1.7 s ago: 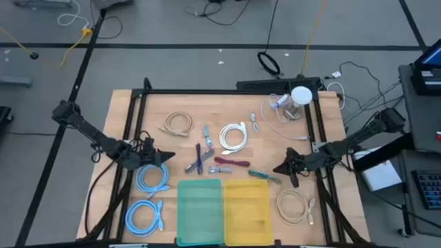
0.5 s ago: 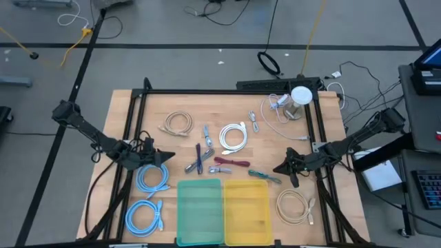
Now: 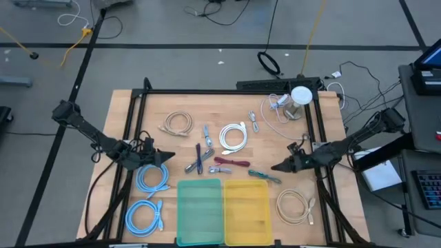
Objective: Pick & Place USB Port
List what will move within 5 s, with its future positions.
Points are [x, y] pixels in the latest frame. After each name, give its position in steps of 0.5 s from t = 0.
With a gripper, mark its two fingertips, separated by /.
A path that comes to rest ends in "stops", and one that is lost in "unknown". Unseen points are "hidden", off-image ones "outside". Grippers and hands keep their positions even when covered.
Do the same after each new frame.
robot's left gripper: [175, 155]/[176, 155] [175, 155]/[176, 155] [170, 138]/[171, 138] [164, 125]/[164, 125] [151, 105]/[150, 105] [160, 117]/[159, 118] [178, 125]/[180, 127] [178, 123]/[183, 130] [203, 128]/[209, 133] [242, 133]/[241, 140] [234, 159]/[229, 164]
robot's right gripper: [271, 167]/[271, 167] [284, 139]/[284, 139] [290, 125]/[290, 125] [293, 117]/[293, 117] [310, 112]/[310, 111] [288, 121]/[287, 118] [274, 134]/[276, 129] [259, 147]/[260, 141] [258, 146]/[259, 139] [258, 148]/[258, 141] [284, 193]/[285, 188]

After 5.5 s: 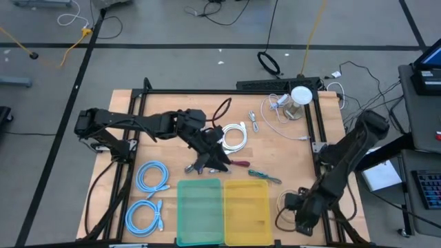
beige coiled cable: [294, 207] [295, 210] [296, 214] [280, 204] [264, 193] [252, 191] [243, 203] [244, 210] [246, 216] [247, 223] [247, 223]
robot's left gripper: [230, 164]/[227, 171] [228, 165]/[226, 171] [228, 166]/[226, 173] [227, 157]/[227, 163] [213, 147]/[217, 154] [216, 149]/[222, 154] [212, 168]/[219, 173] [207, 178]/[213, 183] [207, 177]/[213, 183] [206, 176]/[212, 182] [192, 148]/[200, 153]
robot's right gripper: [296, 226]/[297, 217] [295, 223]/[297, 212] [298, 217]/[298, 216] [290, 190]/[290, 190] [256, 196]/[256, 196] [265, 206]/[265, 205] [248, 224]/[248, 224] [254, 229]/[254, 229] [251, 230]/[251, 225] [250, 231]/[250, 222] [246, 204]/[247, 195]

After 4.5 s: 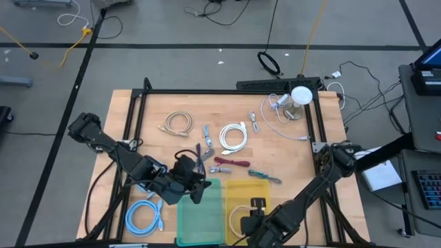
beige coiled cable: [178, 124] [178, 124] [178, 124] [178, 124] [178, 124] [178, 124] [178, 124] [180, 124] [183, 131] [200, 162] [226, 196]
robot's left gripper: [206, 176]/[212, 182] [192, 148]/[200, 153] [169, 122]/[178, 127] [161, 112]/[169, 116] [162, 119]/[170, 123] [165, 114]/[173, 117] [165, 119]/[172, 122] [170, 124]/[171, 125] [170, 124]/[171, 125] [198, 157]/[199, 158] [229, 185]/[229, 187]
robot's right gripper: [250, 231]/[250, 222] [246, 204]/[247, 195] [259, 153]/[263, 146] [247, 154]/[251, 149] [240, 158]/[244, 152] [239, 161]/[243, 155] [239, 162]/[242, 156] [238, 162]/[242, 156] [239, 162]/[243, 156] [252, 159]/[256, 154] [274, 141]/[279, 138]

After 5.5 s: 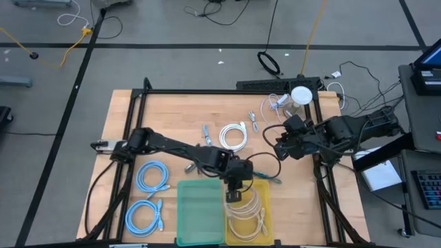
beige coiled cable: [243, 203] [248, 205] [252, 209] [249, 205] stops
robot's left gripper: [241, 186]/[241, 187] [248, 189]/[248, 190] [251, 192]/[251, 194] [247, 186]/[248, 192] [250, 180]/[250, 187] [233, 161]/[234, 168] [215, 149]/[217, 157] [197, 152]/[200, 158] [187, 145]/[191, 150] [183, 143]/[188, 148] [183, 143]/[187, 148]
robot's right gripper: [276, 139]/[281, 135] [276, 141]/[281, 138] [275, 144]/[280, 141] [275, 144]/[280, 141] [270, 147]/[274, 143] [262, 164]/[264, 158] [256, 166]/[258, 160] [248, 159]/[250, 154] [238, 153]/[240, 148] [237, 166]/[238, 160] [239, 162]/[239, 162]

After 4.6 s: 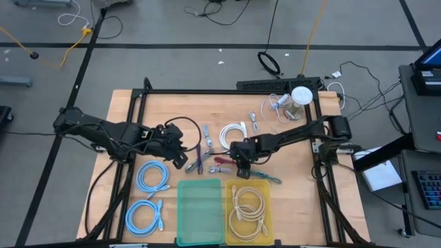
maroon bundled cable: [232, 162] [232, 158] [221, 175] [210, 192] [199, 209] [208, 203] [207, 214] [203, 224] [202, 230] [201, 236] [201, 236]
robot's left gripper: [183, 143]/[187, 148] [183, 142]/[187, 147] [179, 137]/[184, 141] [180, 148]/[186, 150] [179, 165]/[181, 167] [180, 172]/[181, 172] [184, 175]/[184, 175] [185, 177]/[185, 178] [179, 171]/[180, 172] [189, 152]/[196, 156] [196, 152]/[203, 157]
robot's right gripper: [238, 166]/[239, 161] [238, 162]/[239, 161] [223, 171]/[223, 171] [211, 217]/[211, 217] [206, 218]/[206, 217] [212, 218]/[212, 218] [211, 222]/[213, 221] [206, 228]/[210, 226] outside/[207, 241] [243, 191]/[247, 184] [240, 187]/[245, 181]

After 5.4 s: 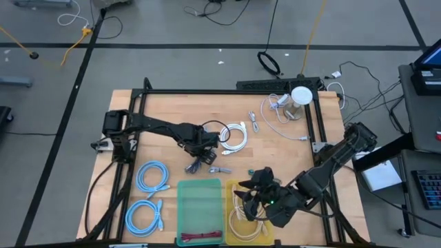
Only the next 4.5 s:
navy bundled cable: [199, 160] [198, 159] [191, 159] [196, 200] [198, 214] [199, 218] [199, 223] [201, 223] stops
robot's left gripper: [196, 154]/[203, 158] [199, 157]/[200, 157] [194, 154]/[194, 154] [200, 206]/[200, 206] [199, 220]/[199, 220] [203, 222]/[203, 223] [203, 223]/[203, 225] [205, 219]/[205, 227] [219, 174]/[219, 174] [221, 141]/[223, 145]
robot's right gripper: [234, 191]/[238, 184] [230, 191]/[234, 183] [230, 188]/[234, 181] [234, 165]/[239, 159] [234, 165]/[238, 158] [234, 164]/[239, 157] [234, 164]/[239, 157] [234, 162]/[239, 156] [233, 167]/[238, 161] [260, 181]/[264, 174]

